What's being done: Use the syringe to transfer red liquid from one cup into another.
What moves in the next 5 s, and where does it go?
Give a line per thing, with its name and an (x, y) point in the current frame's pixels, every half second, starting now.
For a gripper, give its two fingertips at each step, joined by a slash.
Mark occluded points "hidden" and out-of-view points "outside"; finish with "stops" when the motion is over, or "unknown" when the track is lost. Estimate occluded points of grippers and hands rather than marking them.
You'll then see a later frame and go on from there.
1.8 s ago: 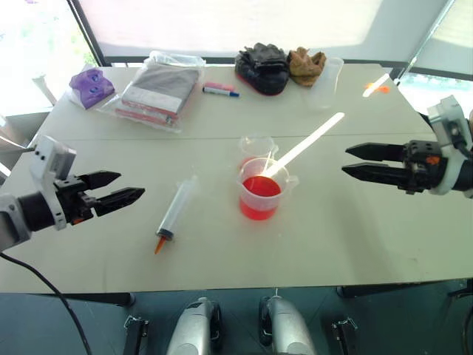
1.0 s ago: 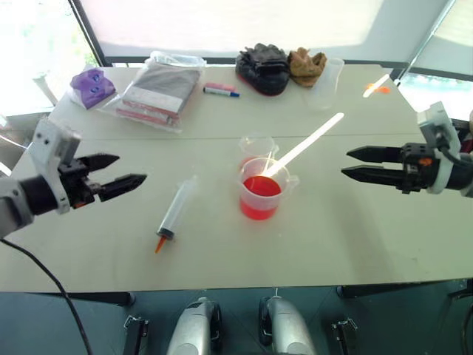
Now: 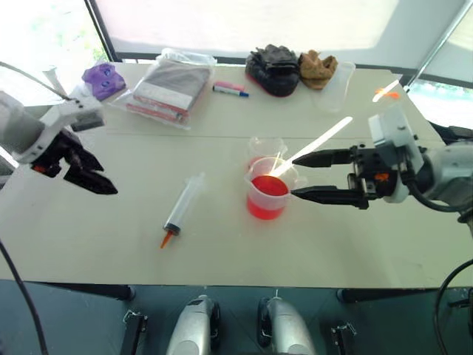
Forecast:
clear syringe with orange tip: (183, 207) (183, 207) (184, 206) (184, 205) (192, 186) (245, 67) (282, 69) (295, 101) (301, 115) (299, 130) (294, 147)
left gripper: (117, 192)/(104, 171) (157, 197)/(140, 181) (197, 202)/(175, 191) (204, 202)/(186, 192) (208, 179)/(197, 170) (265, 49)/(253, 43) (299, 66)/(287, 57) (310, 105)/(298, 92) (314, 121)/(302, 105) (312, 135)/(302, 118) (306, 153)/(297, 134)
right gripper: (290, 192)/(291, 162) (286, 180)/(288, 151) (282, 168)/(286, 139) (283, 163)/(288, 134) (289, 163)/(295, 136) (348, 67)/(367, 42) (356, 32)/(386, 4) (339, 49)/(373, 0) (329, 68)/(363, 9) (314, 87)/(344, 31) (302, 111)/(325, 60)

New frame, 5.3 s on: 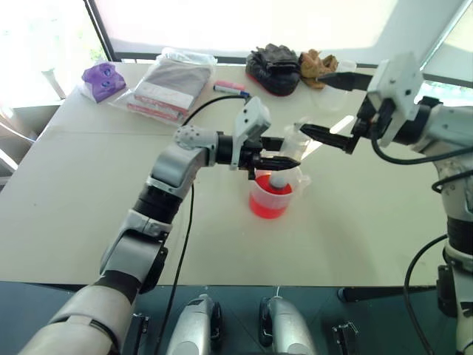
clear syringe with orange tip: (290, 155) (285, 151) (284, 149) (288, 144) (292, 136) (291, 96) (290, 62) (290, 84) (288, 87) (284, 90) (281, 95)
left gripper: (301, 163)/(293, 143) (294, 158)/(287, 140) (291, 162)/(285, 143) (294, 159)/(287, 141) (298, 151)/(290, 133) (301, 109)/(289, 93) (301, 73)/(287, 58) (299, 97)/(287, 84) (296, 100)/(284, 87) (292, 104)/(280, 91) (289, 107)/(278, 94)
right gripper: (298, 127)/(316, 79) (298, 116)/(296, 106) (296, 109)/(298, 98) (321, 120)/(336, 92) (342, 126)/(367, 87) (345, 118)/(372, 81) (338, 93)/(369, 50) (319, 62)/(351, 13) (308, 51)/(340, 4) (309, 43)/(344, 0) (298, 46)/(330, 1)

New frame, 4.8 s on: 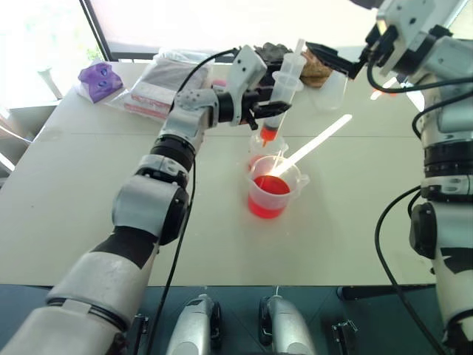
clear syringe with orange tip: (284, 92) (277, 99) (280, 96) (280, 97) (280, 99) (279, 102) (278, 103) (276, 100) (276, 87) (250, 53) (179, 154)
left gripper: (291, 106)/(280, 92) (286, 109)/(275, 96) (288, 108)/(276, 95) (288, 109)/(276, 96) (289, 111)/(277, 98) (289, 112)/(277, 99) (288, 109)/(275, 96) (287, 104)/(273, 91) (287, 91)/(273, 78) (262, 55)/(248, 44) (192, 149)/(180, 139)
right gripper: (305, 42)/(340, 0) (287, 52)/(316, 2) (304, 44)/(336, 0) (293, 58)/(319, 7) (290, 60)/(304, 27) (288, 63)/(290, 47) (283, 65)/(286, 51) (282, 66)/(290, 46) (293, 65)/(324, 20) (330, 70)/(365, 29) (309, 151)/(315, 104)

